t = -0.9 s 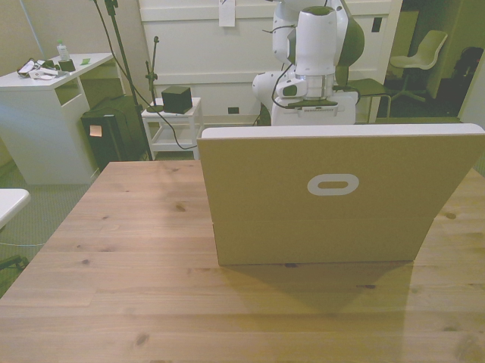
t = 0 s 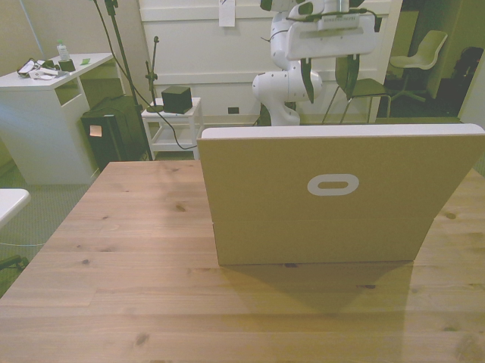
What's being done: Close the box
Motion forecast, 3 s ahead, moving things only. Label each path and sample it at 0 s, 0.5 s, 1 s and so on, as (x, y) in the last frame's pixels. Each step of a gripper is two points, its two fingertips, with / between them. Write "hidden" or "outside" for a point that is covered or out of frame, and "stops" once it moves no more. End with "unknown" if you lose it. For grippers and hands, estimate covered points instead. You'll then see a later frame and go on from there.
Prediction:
white robot gripper with black fingers: (312, 104)/(349, 100) (327, 74)/(371, 71) (342, 44)/(393, 43) (342, 40)/(403, 39) (323, 69)/(392, 68) (305, 124)/(375, 123) (298, 143)/(360, 140)

